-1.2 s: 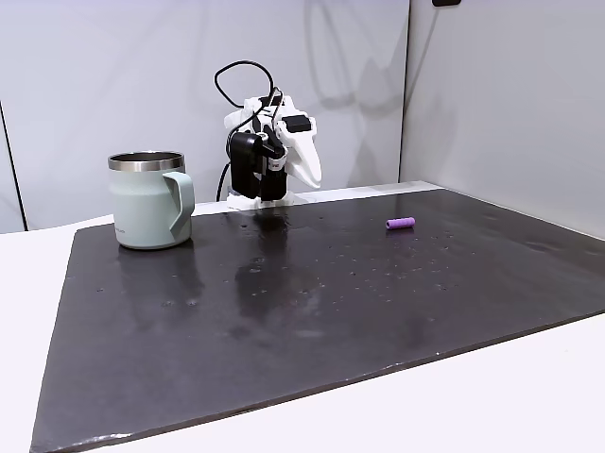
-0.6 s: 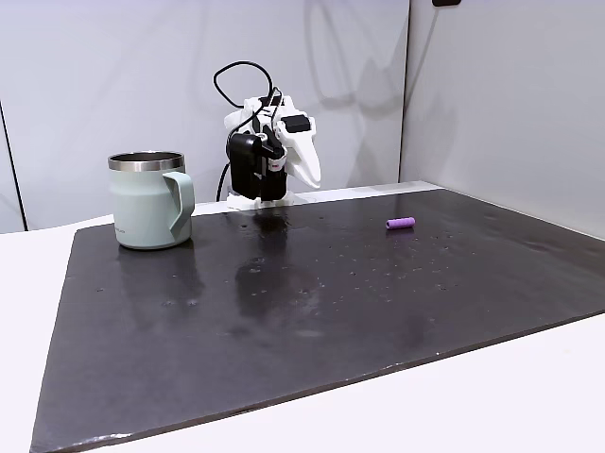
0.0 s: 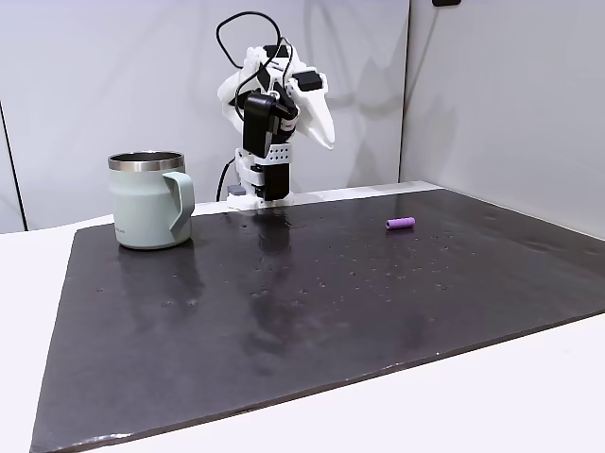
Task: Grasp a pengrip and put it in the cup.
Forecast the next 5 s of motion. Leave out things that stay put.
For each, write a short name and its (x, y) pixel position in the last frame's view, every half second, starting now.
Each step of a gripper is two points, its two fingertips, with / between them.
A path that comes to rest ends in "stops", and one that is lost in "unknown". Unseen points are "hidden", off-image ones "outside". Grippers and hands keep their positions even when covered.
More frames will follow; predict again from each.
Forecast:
purple pen grip: (400, 224) (400, 224) (400, 224) (400, 224) (400, 224) (400, 220) (405, 185) (395, 117) (306, 97) (205, 92) (154, 110)
white robot gripper: (332, 143)/(331, 148) (384, 108)/(369, 121) (403, 154)/(381, 158) (404, 210)/(384, 198) (412, 225)/(393, 213) (401, 226)/(393, 218) (404, 188)/(398, 183) (394, 119)/(387, 118) (303, 98)/(301, 99) (199, 92)/(201, 93) (148, 111)/(151, 110)

